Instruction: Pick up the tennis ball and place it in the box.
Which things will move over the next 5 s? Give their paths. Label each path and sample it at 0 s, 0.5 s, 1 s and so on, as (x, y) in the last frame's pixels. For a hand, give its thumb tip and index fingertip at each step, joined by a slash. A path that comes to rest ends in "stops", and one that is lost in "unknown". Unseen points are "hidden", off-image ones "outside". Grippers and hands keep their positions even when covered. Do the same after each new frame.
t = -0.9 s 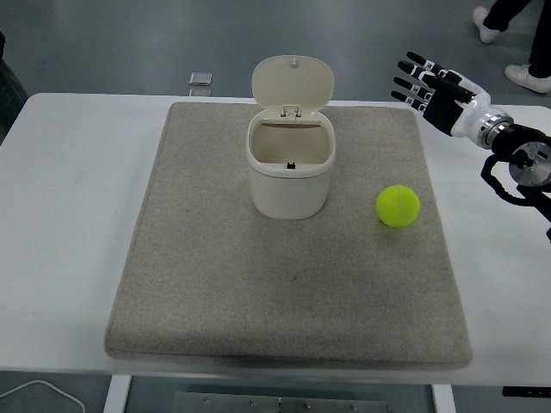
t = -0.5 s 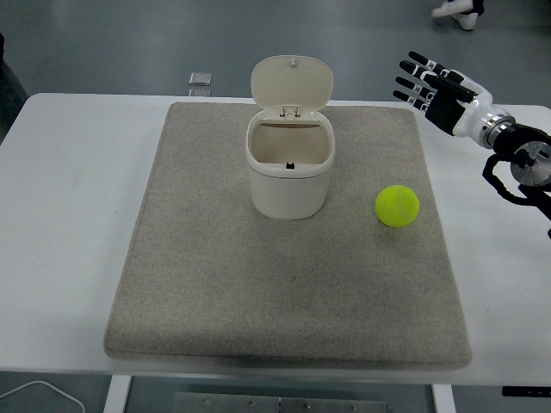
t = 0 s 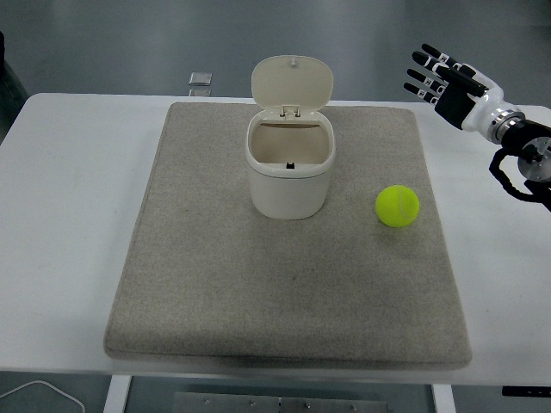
yellow-green tennis ball: (398, 206) (398, 206) (398, 206) (398, 206) (398, 206) (398, 206) (398, 206) (398, 206) (398, 207) (396, 208) (385, 182)
black and white robot hand: (437, 71)/(423, 46) (437, 57)/(423, 32) (419, 66)/(430, 40) (417, 98)/(427, 52) (412, 145)/(401, 88) (411, 180)/(380, 122) (408, 207)/(374, 153) (406, 224)/(372, 170) (405, 229)/(374, 181) (400, 229)/(374, 194) (388, 202)/(361, 167)

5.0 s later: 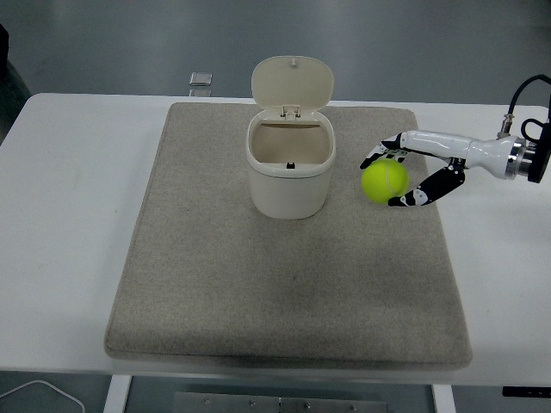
yellow-green tennis ball: (385, 182) (376, 129) (340, 125) (320, 124) (314, 125) (308, 132) (289, 162) stops
black and white robot hand: (388, 202)/(361, 167) (379, 152)/(350, 111) (341, 147)/(315, 106) (319, 145)/(296, 104) (312, 146)/(292, 105) (314, 145)/(290, 91) (326, 145)/(298, 91) (357, 137)/(330, 87) (397, 104)/(382, 62) (434, 88)/(415, 53) (448, 86)/(425, 57)

